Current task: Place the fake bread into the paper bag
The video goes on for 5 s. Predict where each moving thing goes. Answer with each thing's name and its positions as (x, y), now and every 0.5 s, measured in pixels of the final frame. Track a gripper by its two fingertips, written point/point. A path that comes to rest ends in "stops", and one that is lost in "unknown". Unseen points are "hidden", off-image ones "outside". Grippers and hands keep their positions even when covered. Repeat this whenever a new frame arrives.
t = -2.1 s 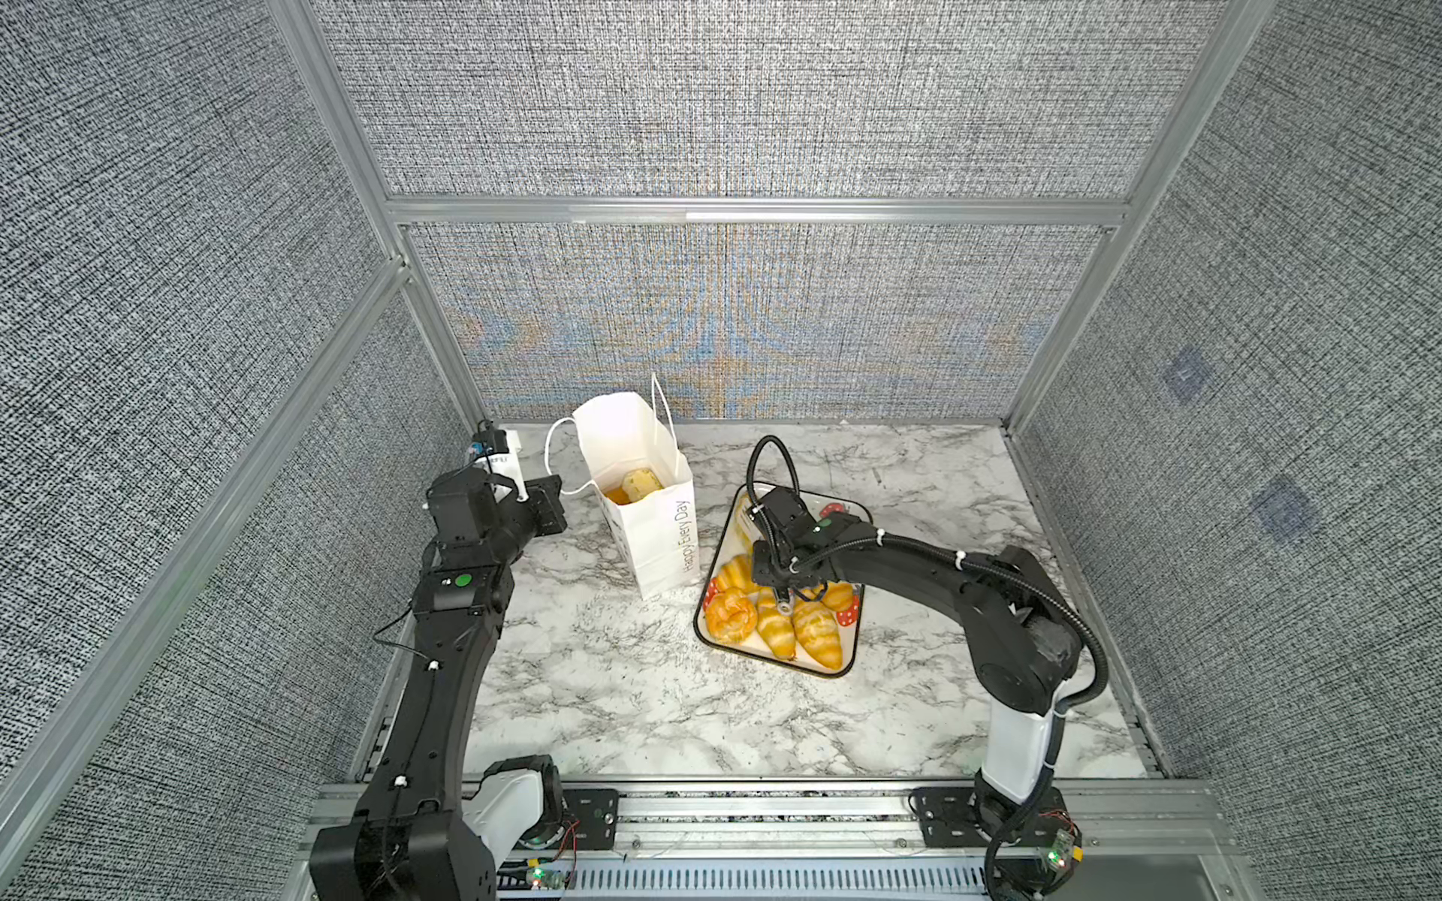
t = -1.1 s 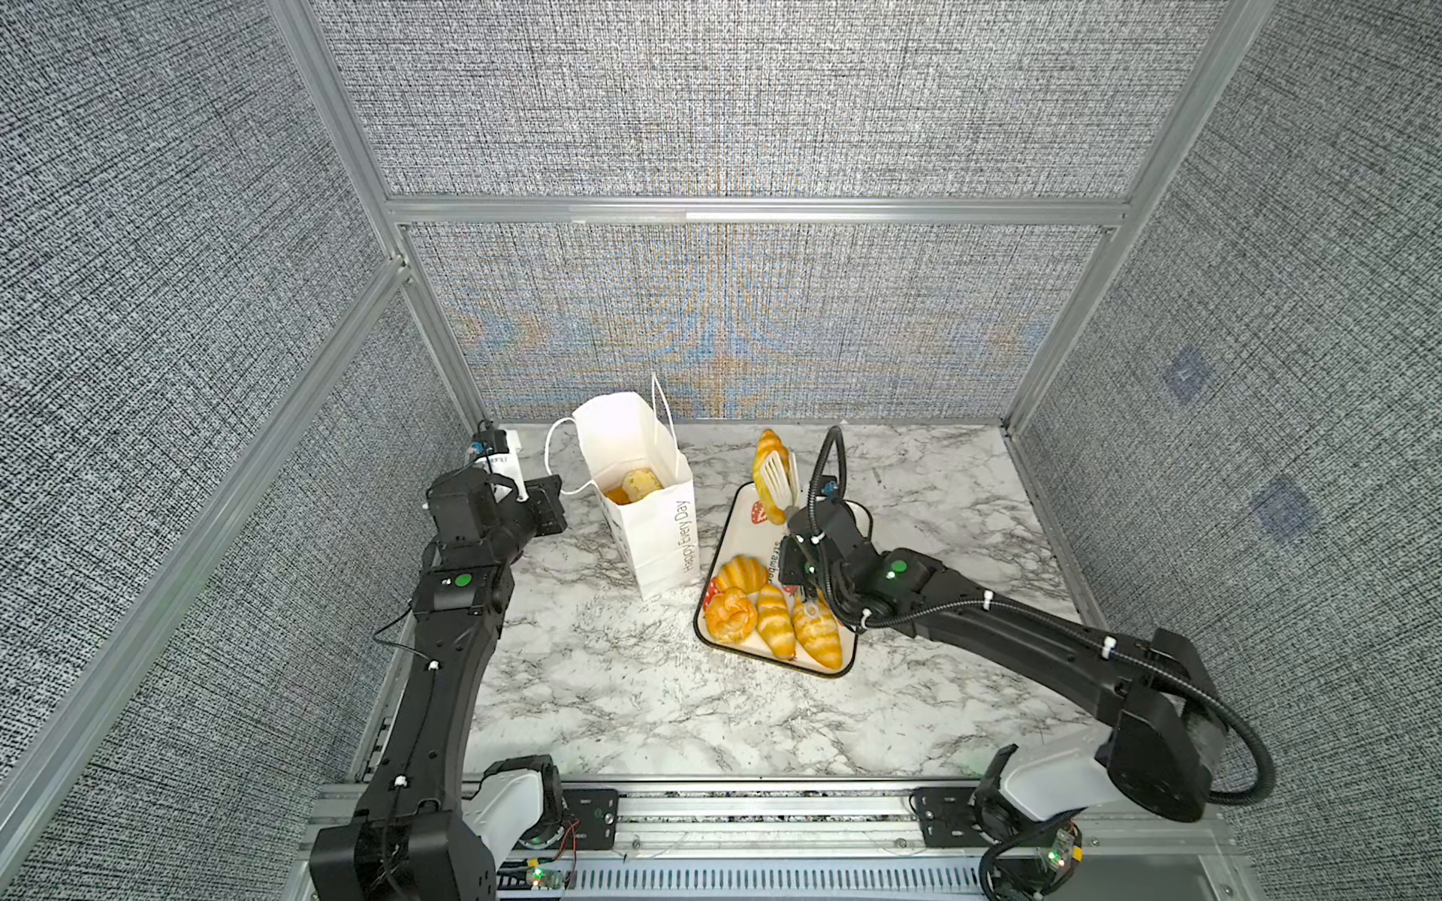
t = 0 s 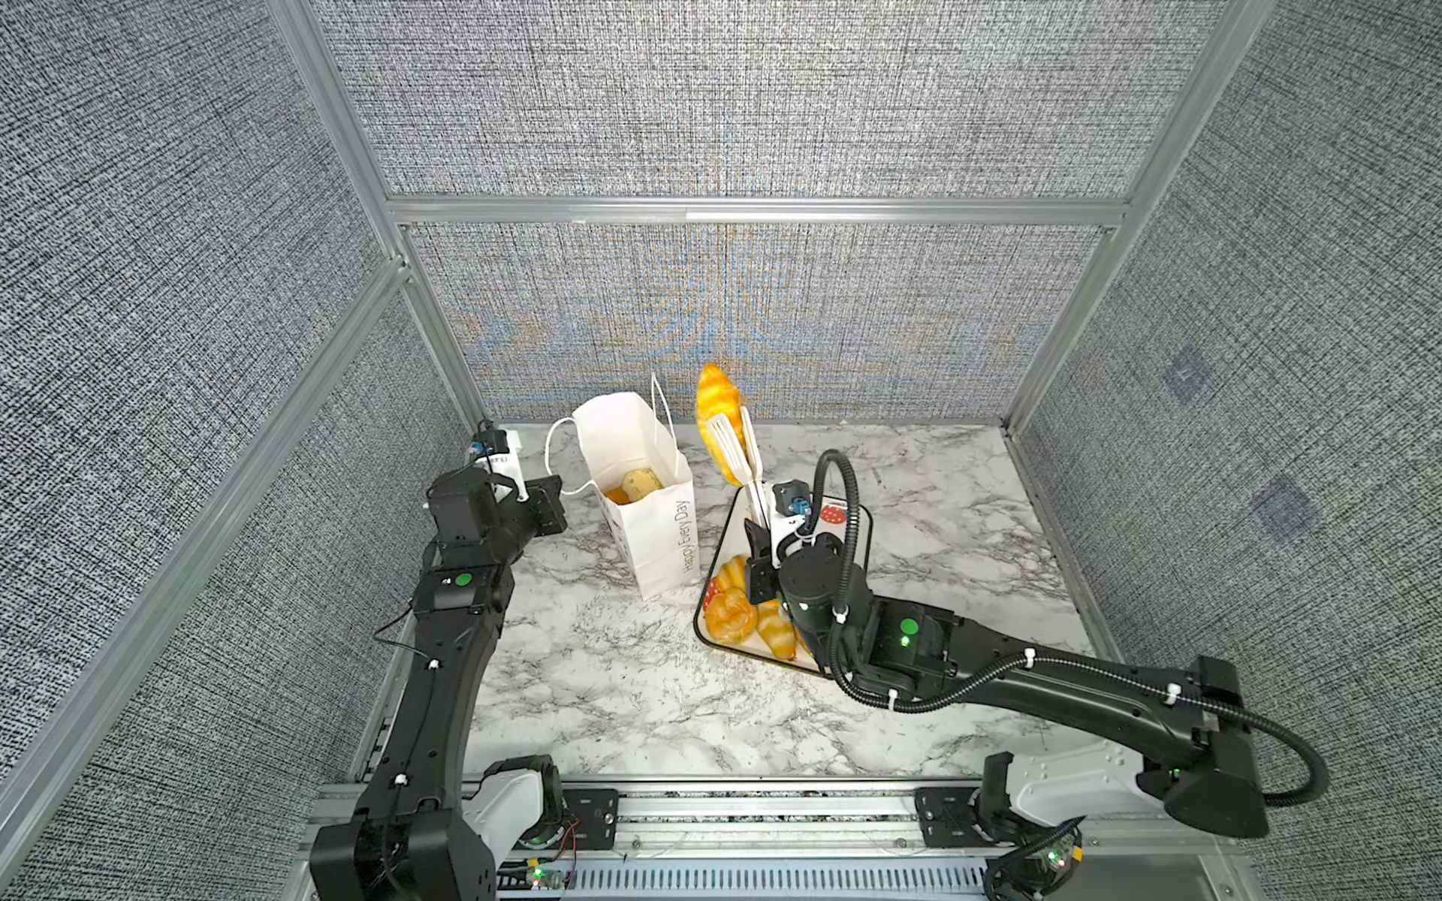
long golden croissant: (721, 423) (674, 409) (634, 411) (636, 427) (639, 440) (644, 446) (646, 446) (647, 446) hidden hidden hidden
right gripper: (717, 417)/(743, 408) (670, 404)/(695, 395) (629, 405)/(654, 386) (630, 415)/(658, 402) (627, 430)/(660, 416) (622, 441)/(671, 426) (620, 441)/(673, 424) (618, 441)/(676, 423) (621, 438)/(678, 418) (674, 441)/(731, 426) (740, 447)/(798, 438)

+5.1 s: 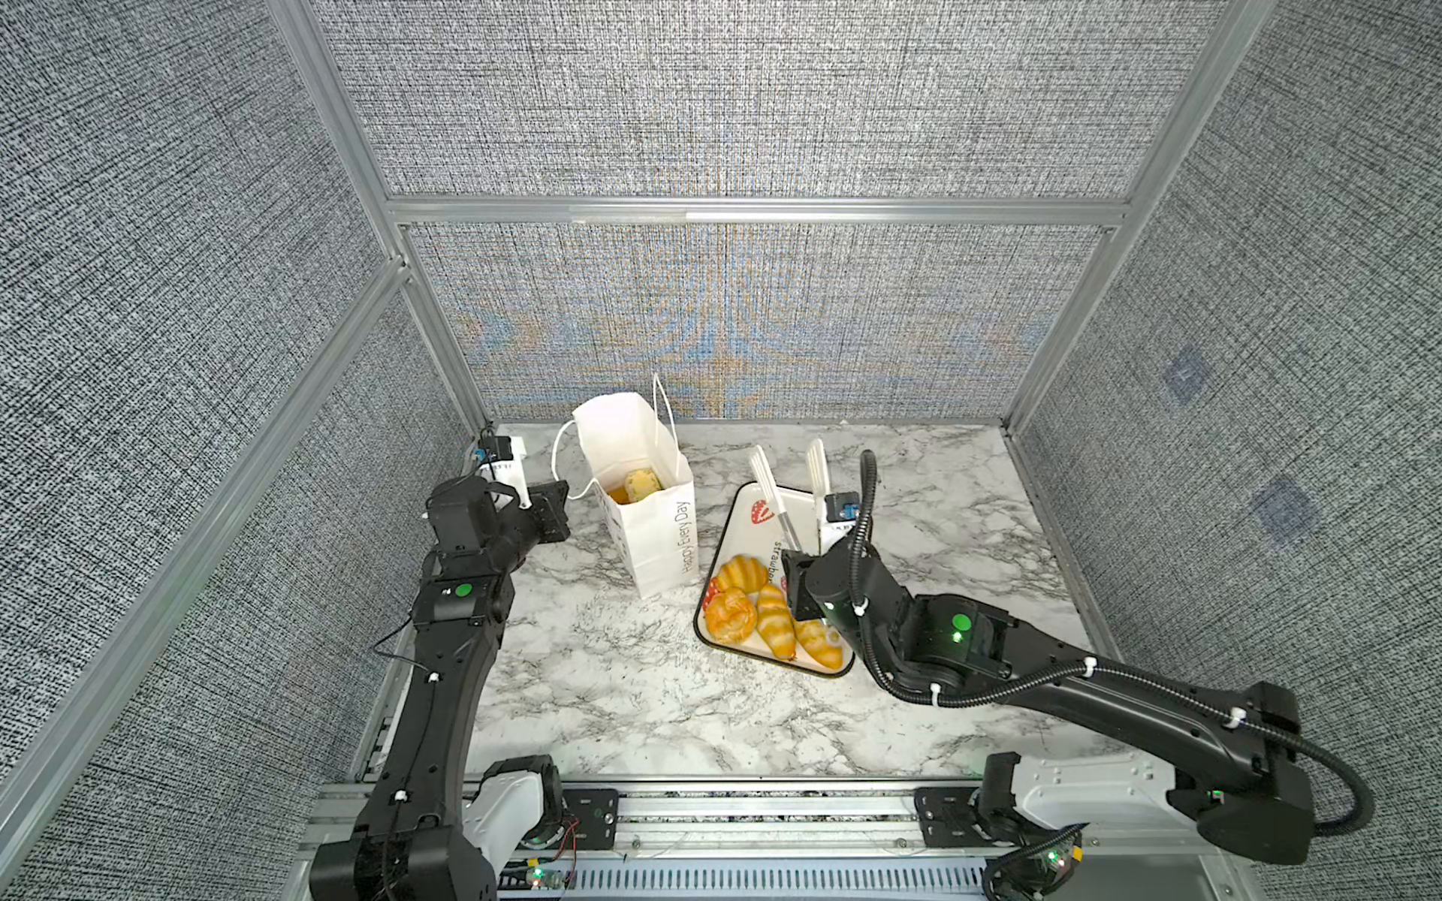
round striped bread roll: (831, 588) (831, 588) (831, 588) (831, 588) (831, 588) (831, 586) (833, 579) (831, 556) (820, 529) (793, 510) (756, 487)
right gripper: (757, 448)/(816, 441) (832, 488)/(887, 489) (832, 528)/(883, 530) (820, 549)/(868, 549) (814, 562)/(857, 558) (813, 565)/(850, 559) (820, 559)/(851, 556) (826, 535)/(853, 534) (821, 505)/(843, 507) (795, 485)/(816, 485) (759, 463)/(782, 461)

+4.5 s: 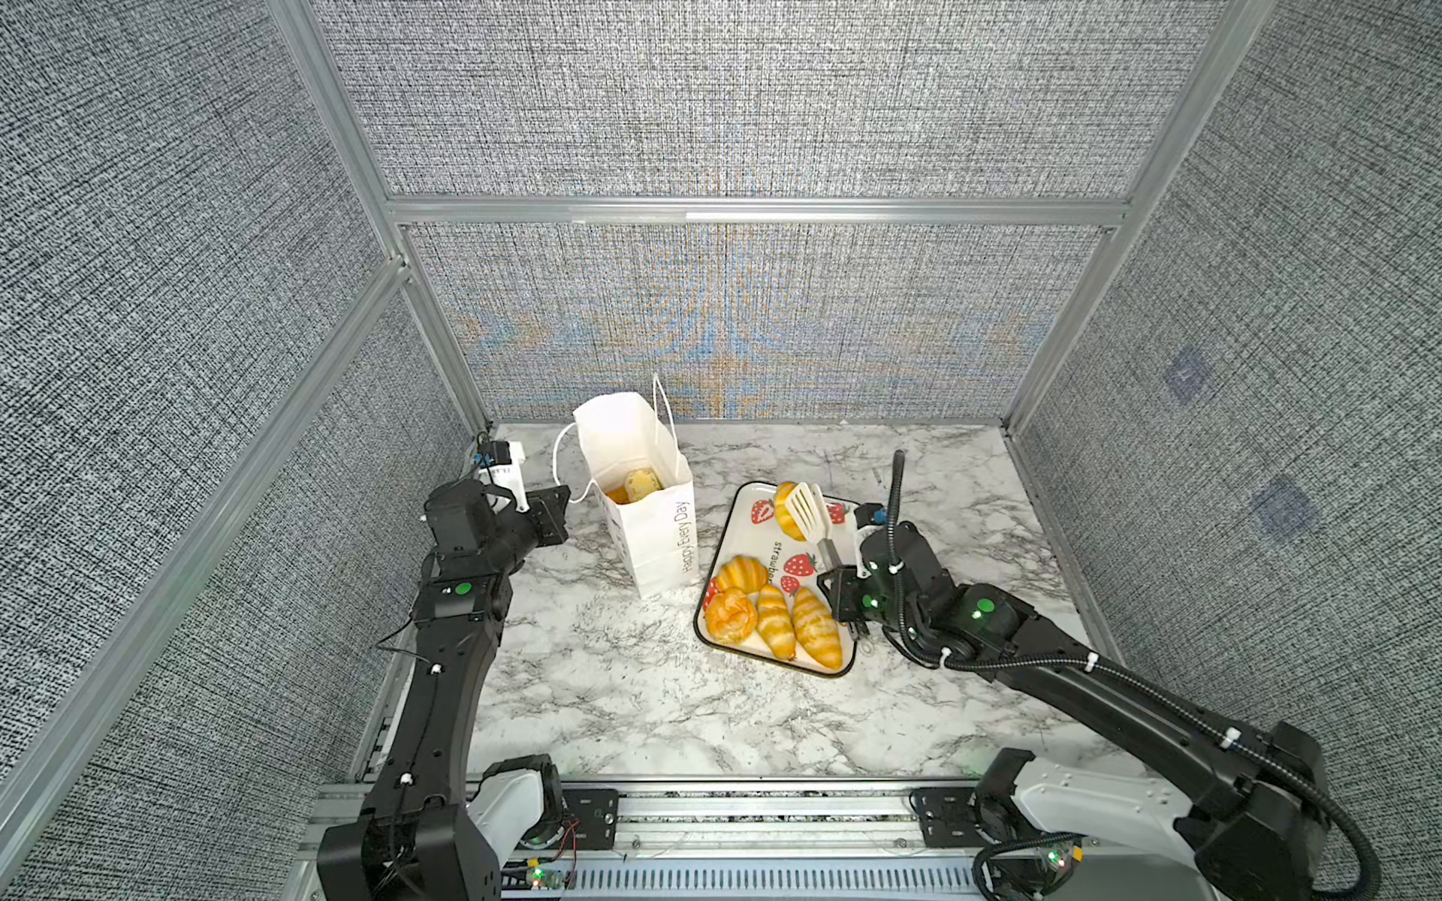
round striped bread roll: (795, 511) (759, 488) (722, 466) (682, 446) (652, 441) (639, 451) (638, 462) hidden hidden hidden hidden
right gripper: (798, 487)/(818, 487) (762, 465)/(784, 463) (726, 443)/(750, 439) (686, 423)/(711, 419) (653, 419)/(677, 414) (639, 428)/(662, 422) (636, 440)/(665, 430) (631, 441)/(670, 429) (637, 437)/(683, 423) (666, 434)/(713, 419) (712, 454)/(760, 443)

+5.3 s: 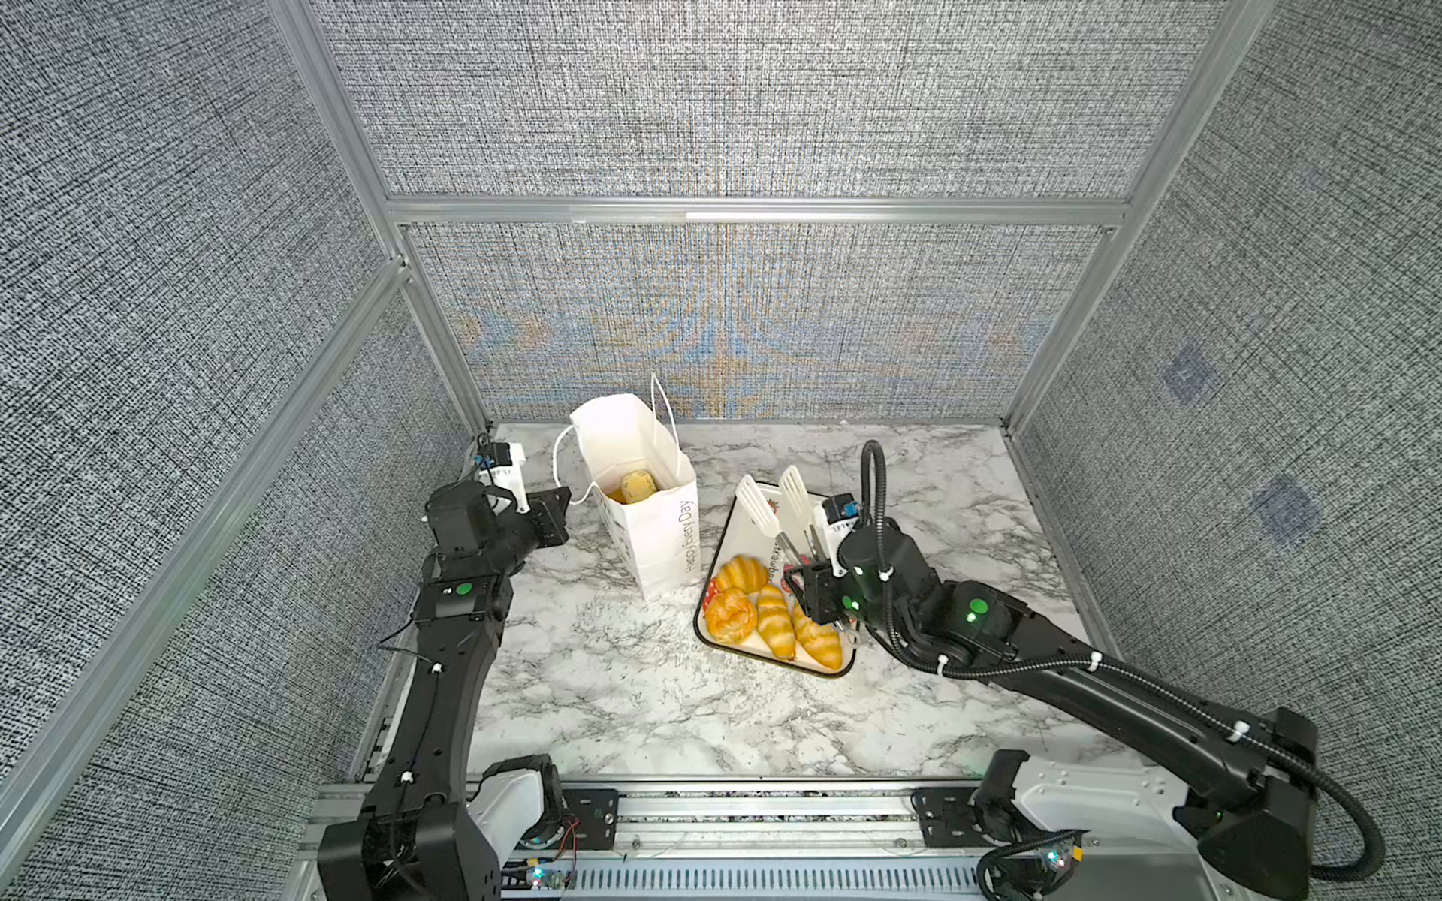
plump golden croissant: (816, 631) (816, 631) (816, 631) (816, 631) (816, 631) (817, 628) (815, 625) (811, 605) (792, 572) (766, 528) (732, 485)
right gripper: (743, 478)/(791, 469) (775, 529)/(820, 523) (787, 567)/(834, 562) (800, 589)/(845, 585) (800, 599)/(845, 595) (798, 608)/(837, 600) (800, 604)/(831, 598) (802, 583)/(831, 578) (785, 553)/(814, 548) (761, 512)/(792, 508) (731, 468)/(762, 464)

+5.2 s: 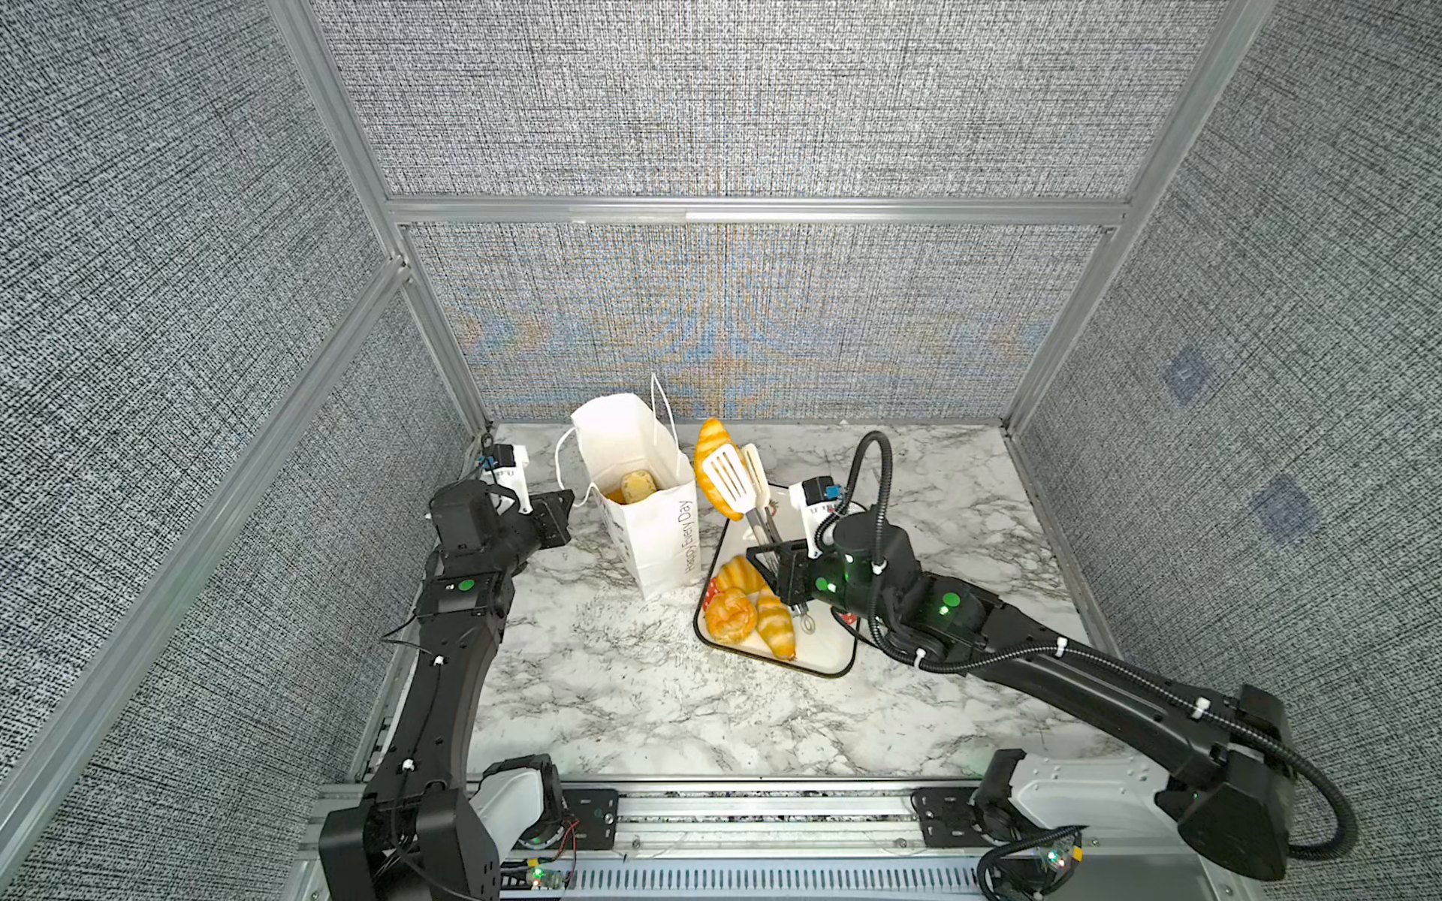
plump golden croissant: (719, 469) (688, 446) (657, 423) (636, 424) (624, 435) (623, 448) (620, 453) (626, 487) stops
right gripper: (719, 450)/(750, 446) (687, 427)/(720, 422) (655, 403)/(689, 399) (635, 404)/(667, 399) (622, 414)/(655, 410) (616, 425)/(653, 422) (608, 430)/(651, 428) (609, 430)/(652, 428) (621, 421)/(665, 418) (650, 418)/(693, 414) (689, 433)/(730, 431)

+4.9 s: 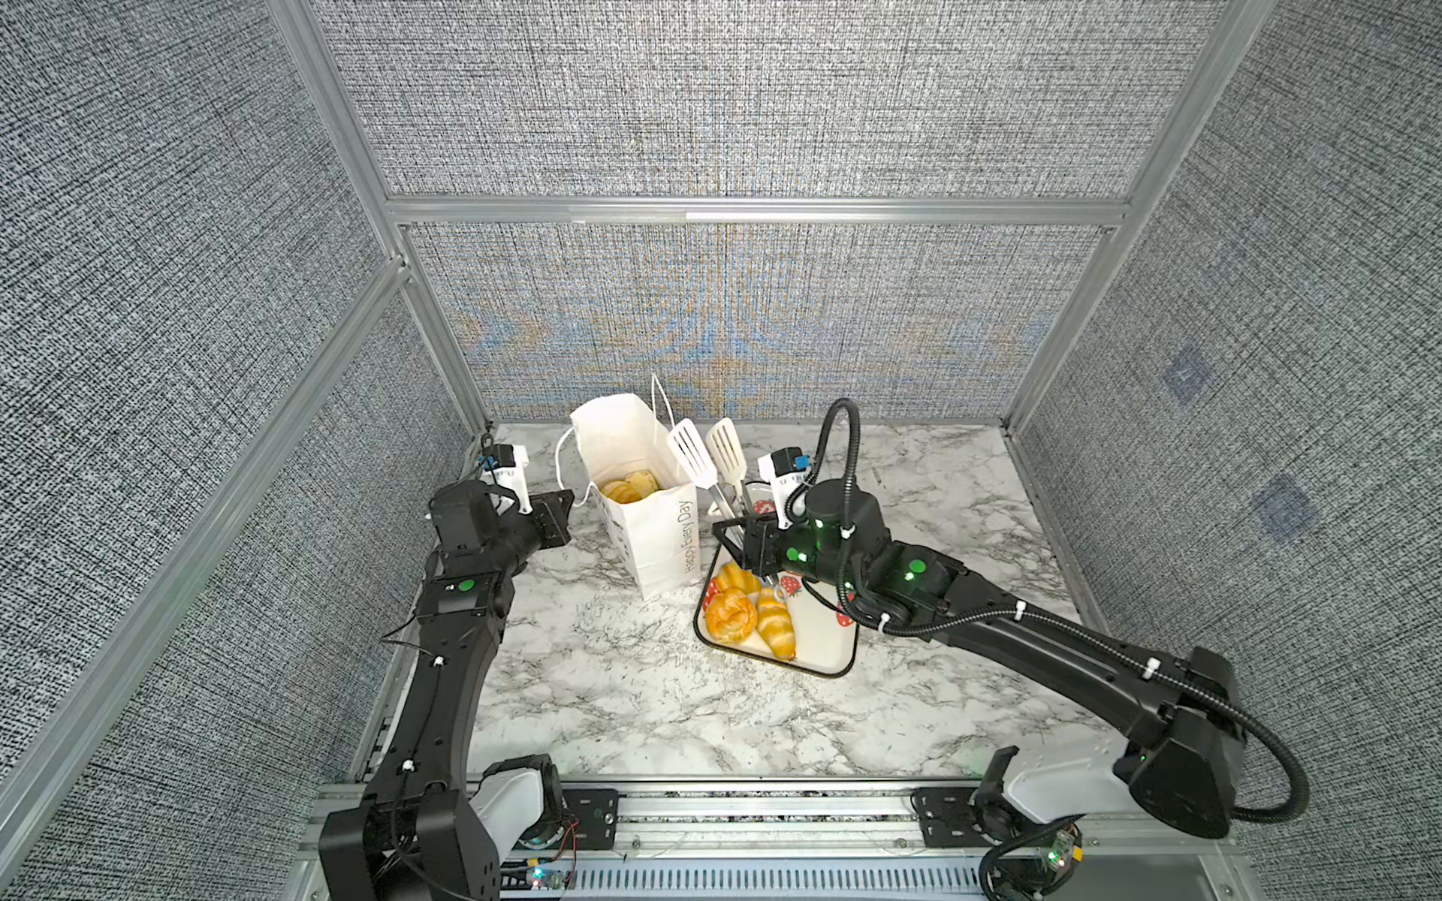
slim striped croissant: (775, 624) (775, 624) (775, 624) (775, 624) (775, 624) (775, 624) (775, 624) (777, 624) (777, 624) (781, 619) (802, 599)
right gripper: (680, 423)/(721, 421) (712, 461)/(753, 459) (739, 514)/(777, 509) (759, 561)/(799, 559) (770, 604)/(811, 602) (766, 616)/(809, 610) (762, 621)/(809, 610) (760, 622)/(807, 608) (760, 624)/(799, 605) (767, 619)/(798, 599) (789, 601)/(818, 583)

